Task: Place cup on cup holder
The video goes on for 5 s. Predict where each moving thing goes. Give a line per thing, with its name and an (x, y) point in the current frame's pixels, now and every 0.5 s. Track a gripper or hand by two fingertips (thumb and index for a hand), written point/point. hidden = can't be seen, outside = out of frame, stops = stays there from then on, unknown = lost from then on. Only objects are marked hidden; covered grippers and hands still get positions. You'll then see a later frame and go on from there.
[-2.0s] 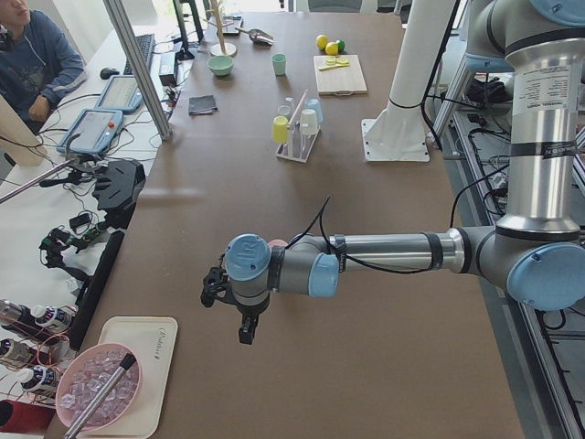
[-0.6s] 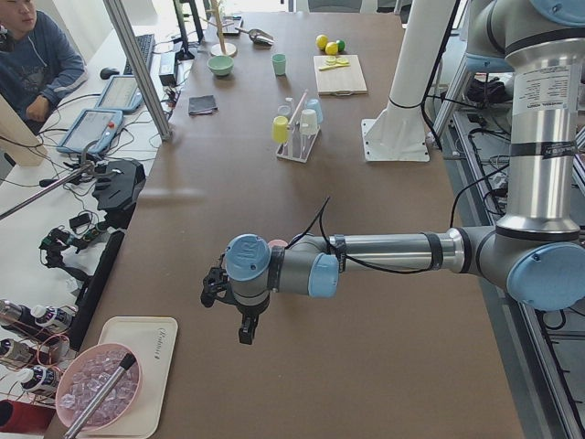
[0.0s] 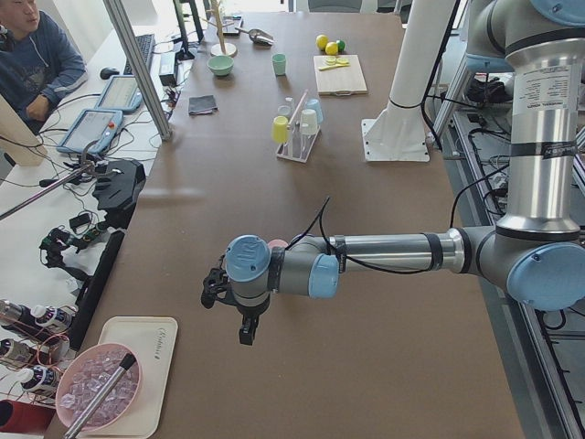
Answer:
robot's left gripper: (250, 337)/(259, 303) (251, 337)/(259, 303) (251, 337)/(260, 304) (252, 337)/(260, 304) (252, 338)/(261, 305) (258, 343)/(265, 309) (252, 334)/(262, 301) (236, 311)/(249, 282) (231, 301)/(245, 273) (233, 296)/(244, 268) (244, 292)/(257, 270)
robot's right gripper: (281, 5)/outside (282, 5)/outside (281, 5)/outside (282, 5)/outside (282, 5)/outside (282, 6)/outside (281, 5)/outside (279, 4)/outside (268, 9)/(270, 1) (263, 24)/(265, 17) (259, 37)/(259, 29)

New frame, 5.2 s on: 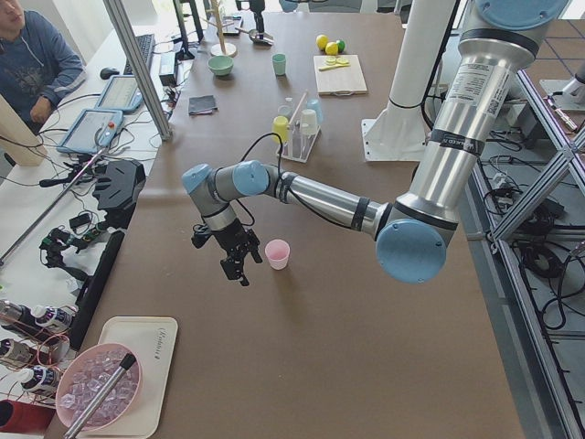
pink cup: (277, 254) (277, 254) (277, 254) (277, 254) (277, 254) (277, 254) (277, 254) (277, 254) (277, 253) (276, 252) (263, 231)
robot's left gripper: (247, 285)/(259, 264) (248, 261)/(259, 241) (247, 255)/(263, 233) (259, 250)/(275, 230) (260, 249)/(277, 231) (255, 251)/(275, 235) (262, 258)/(280, 241) (267, 263)/(285, 245) (268, 264)/(285, 248) (270, 258)/(284, 245) (256, 239)/(270, 227)
robot's right gripper: (260, 40)/(258, 32) (262, 49)/(257, 41) (258, 56)/(254, 47) (261, 60)/(255, 52) (268, 64)/(262, 56) (272, 68)/(265, 61) (274, 73)/(268, 64) (277, 73)/(270, 65) (279, 71)/(271, 63) (283, 74)/(275, 66) (284, 75)/(277, 67)

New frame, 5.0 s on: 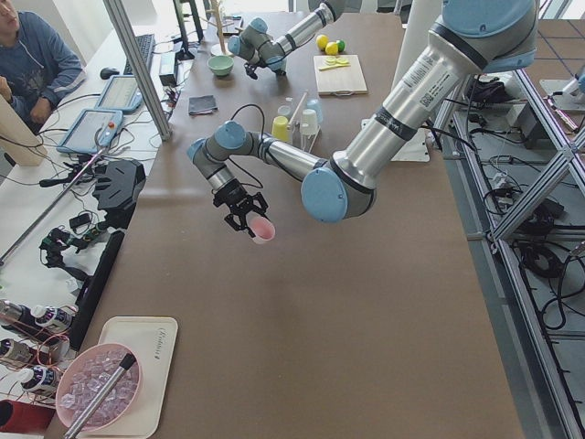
pink cup: (261, 230) (264, 202) (269, 181) (276, 156) (286, 127) (294, 120) (301, 117) (308, 114) stops
green cup: (279, 64) (279, 64) (275, 54) (269, 46) (262, 42) (253, 36) (244, 30) (235, 24) (245, 41) (255, 58) (265, 69)
robot's left gripper: (255, 236)/(269, 225) (255, 210)/(268, 198) (261, 188)/(275, 178) (270, 165)/(284, 156) (280, 138)/(294, 130) (296, 132)/(307, 122) (303, 134)/(313, 124) (304, 125)/(314, 115) stops
robot's right gripper: (284, 74)/(277, 67) (284, 73)/(276, 65) (281, 66)/(275, 60) (274, 54)/(268, 48) (263, 54)/(257, 48) (256, 35)/(250, 29) (247, 30)/(242, 24) (237, 32)/(231, 26) (239, 50)/(231, 43) (253, 64)/(245, 58) (261, 71)/(251, 67)

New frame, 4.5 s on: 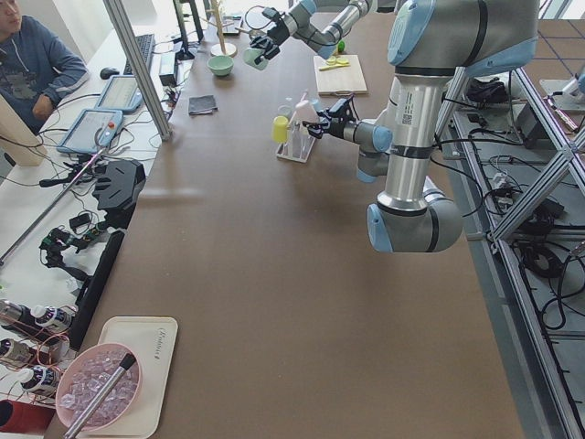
pink cup: (305, 112) (305, 114) (305, 115) (304, 122) (303, 132) stops
green cup: (255, 58) (264, 69) (274, 80) (281, 88) (285, 93) (289, 94) (290, 97) (289, 103) stops
robot's left gripper: (303, 123)/(312, 114) (302, 123)/(311, 113) (301, 125)/(311, 115) (301, 126)/(311, 116) (301, 128)/(314, 114) (300, 124)/(313, 109) (304, 131)/(319, 116) (298, 160)/(311, 142) (269, 202)/(276, 181) (259, 249)/(257, 222) (249, 276)/(244, 248)
robot's right gripper: (253, 64)/(245, 58) (260, 71)/(251, 67) (274, 81)/(264, 78) (279, 91)/(269, 88) (285, 96)/(274, 93) (288, 98)/(277, 95) (290, 96)/(279, 93) (290, 94)/(278, 91) (290, 88)/(275, 84) (277, 73)/(263, 67) (258, 70)/(248, 60)

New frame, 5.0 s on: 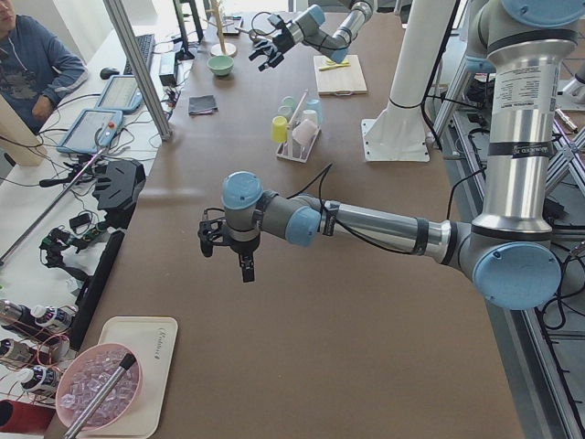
human hand on the right: (33, 108)/(35, 116) (31, 108)/(33, 116) (24, 101)/(23, 109) (15, 88)/(13, 95) (9, 72)/(7, 79) (3, 56)/(1, 63) (3, 56)/(1, 63) (3, 57)/(1, 63) (13, 51)/(13, 54) (37, 37)/(39, 35) (56, 32)/(60, 26)
robot's left gripper: (247, 278)/(244, 250) (233, 289)/(242, 260) (254, 304)/(259, 272) (273, 317)/(273, 283) (280, 326)/(278, 292) (275, 322)/(275, 289) (274, 321)/(274, 288) (277, 325)/(277, 292) (275, 327)/(275, 293) (273, 323)/(274, 290) (275, 327)/(276, 294)
robot's right gripper: (257, 70)/(248, 60) (257, 65)/(253, 53) (260, 39)/(262, 27) (280, 35)/(282, 22) (285, 24)/(285, 13) (293, 13)/(293, 5) (293, 10)/(293, 3) (289, 9)/(290, 2) stops

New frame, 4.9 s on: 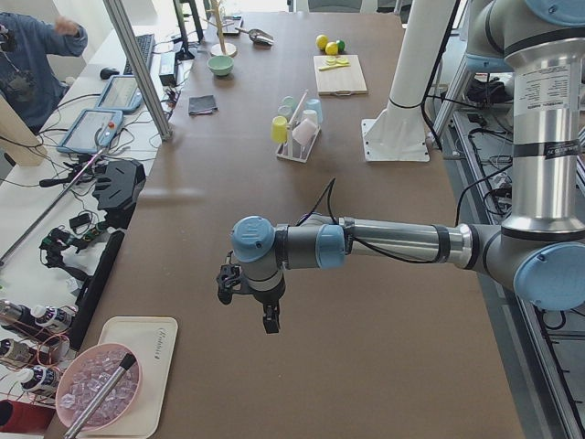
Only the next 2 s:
human hand on the right: (57, 27)/(60, 19) (55, 52)/(58, 51) (54, 77)/(56, 82) (53, 91)/(55, 99) (53, 91)/(55, 99)

